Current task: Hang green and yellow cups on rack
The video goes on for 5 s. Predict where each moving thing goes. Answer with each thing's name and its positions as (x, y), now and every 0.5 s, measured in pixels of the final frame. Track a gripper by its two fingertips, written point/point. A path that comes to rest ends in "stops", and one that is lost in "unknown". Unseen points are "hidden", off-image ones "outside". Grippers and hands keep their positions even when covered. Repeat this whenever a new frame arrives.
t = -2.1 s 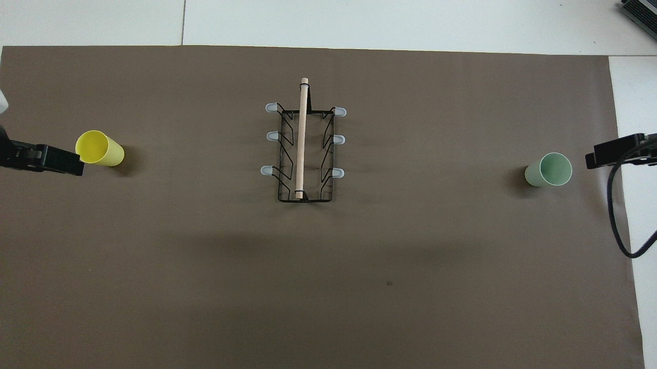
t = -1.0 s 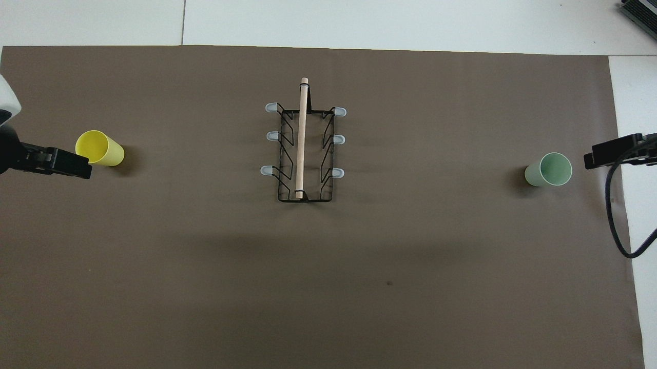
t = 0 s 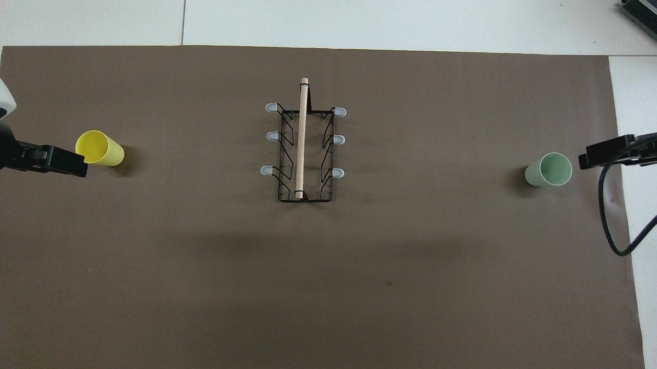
robot's left gripper: (80, 169)/(24, 164) (86, 148)/(31, 143) (91, 119)/(41, 116) (82, 110)/(36, 114) (81, 116)/(42, 133) (83, 108)/(57, 138) (73, 119)/(63, 155) (77, 127)/(72, 163) (89, 145)/(94, 178) (111, 146)/(118, 178) (114, 143)/(122, 175)
robot's right gripper: (642, 159)/(586, 162) (601, 157)/(550, 161) (572, 159)/(523, 168) (551, 162)/(508, 182) (572, 157)/(550, 198) (564, 156)/(556, 199) (539, 154)/(539, 193) (518, 152)/(523, 189) (519, 157)/(524, 193) (525, 159)/(532, 194) (529, 157)/(538, 191)

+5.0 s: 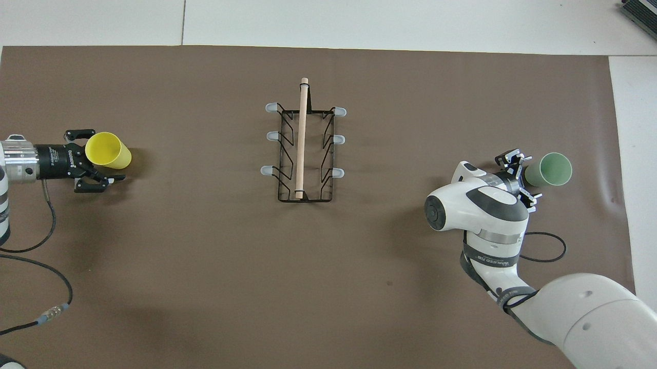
yellow cup: (108, 151) (111, 154) (97, 136) (79, 123) (56, 115) (43, 110) (44, 105) (66, 99) (115, 97) (171, 96) (206, 100)
green cup: (548, 170) (548, 170) (549, 170) (551, 172) (551, 172) (549, 171) (547, 170) hidden (489, 164) (466, 153) (447, 139)
robot's left gripper: (114, 143)/(122, 175) (121, 146)/(126, 169) (106, 125)/(113, 150) (90, 113)/(99, 138) (68, 102)/(75, 130) (49, 93)/(52, 124) (43, 81)/(42, 113) (79, 73)/(67, 103) (127, 66)/(108, 89) (190, 70)/(170, 88) (214, 71)/(194, 87)
robot's right gripper: (529, 157)/(538, 191) (537, 156)/(547, 189) (543, 154)/(555, 187) (546, 159)/(554, 182) (544, 157)/(552, 180) (542, 153)/(548, 177) (533, 158)/(533, 184) (508, 160)/(502, 186) (483, 152)/(472, 180) (459, 140)/(447, 169) (441, 126)/(427, 154)

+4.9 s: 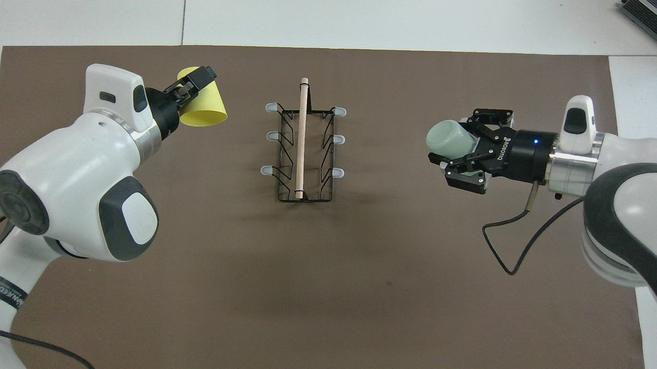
yellow cup: (201, 97) (236, 119) (243, 135) (255, 142) (265, 148) (270, 158) (271, 169) (274, 189) (275, 178) stops
green cup: (452, 141) (416, 127) (389, 137) (357, 147) (340, 151) (332, 154) (332, 154) (332, 154) (328, 156) (327, 157) (331, 164)
robot's left gripper: (209, 71)/(189, 87) (245, 94)/(224, 106) (252, 113)/(231, 122) (266, 122)/(245, 129) (275, 127)/(254, 134) (280, 136)/(258, 142) (279, 148)/(256, 153) (282, 172)/(257, 177) (282, 171)/(255, 177) (282, 163)/(244, 173) (245, 164)/(206, 167)
robot's right gripper: (442, 129)/(428, 157) (409, 112)/(391, 140) (381, 121)/(363, 146) (354, 130)/(335, 153) (336, 135)/(316, 157) (328, 137)/(311, 158) (328, 137)/(311, 158) (329, 137)/(311, 158) (325, 139)/(307, 160) (327, 138)/(307, 162) (334, 136)/(310, 166)

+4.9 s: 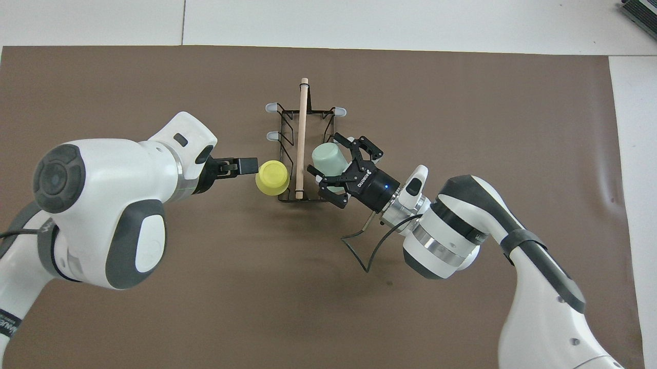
robot's left gripper: (253, 164)/(214, 169) (186, 163)/(143, 164) (149, 169)/(102, 168) (111, 173)/(62, 172) (57, 176)/(2, 168) (43, 165)/outside (56, 167)/outside (59, 172)/(3, 159) stops
robot's right gripper: (333, 136)/(309, 166) (338, 137)/(313, 166) (348, 138)/(320, 165) (354, 149)/(325, 174) (362, 164)/(331, 186) (375, 171)/(342, 191) (387, 167)/(352, 190) (414, 137)/(376, 166) (448, 115)/(409, 147) (440, 117)/(399, 147) (434, 90)/(394, 127)

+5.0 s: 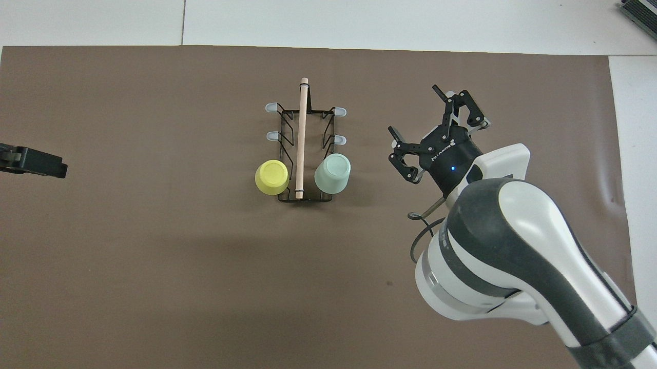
robot's right gripper: (434, 90)/(394, 127) (428, 66)/(393, 110) (421, 57)/(389, 106) (414, 71)/(387, 119) (446, 113)/(420, 151) (502, 149)/(475, 180) (531, 173)/(497, 198) (595, 172)/(549, 193) (648, 195)/(598, 210) outside/(610, 224) (655, 212)/(606, 222)

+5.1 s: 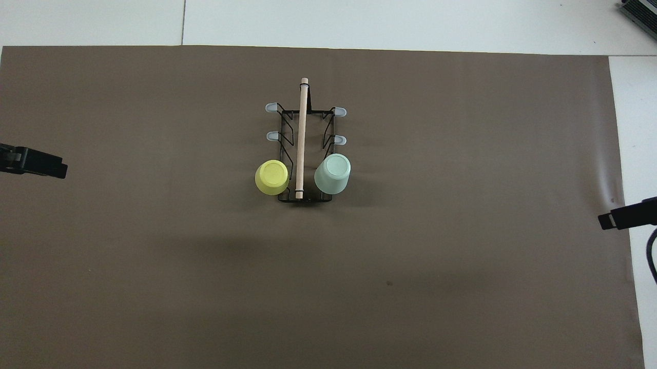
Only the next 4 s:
robot's right gripper: (654, 212)/(605, 222) (645, 207)/(596, 216) outside/(610, 204) outside/(606, 182) (653, 170)/(601, 181) (653, 171)/(602, 182) (646, 170)/(593, 183) stops

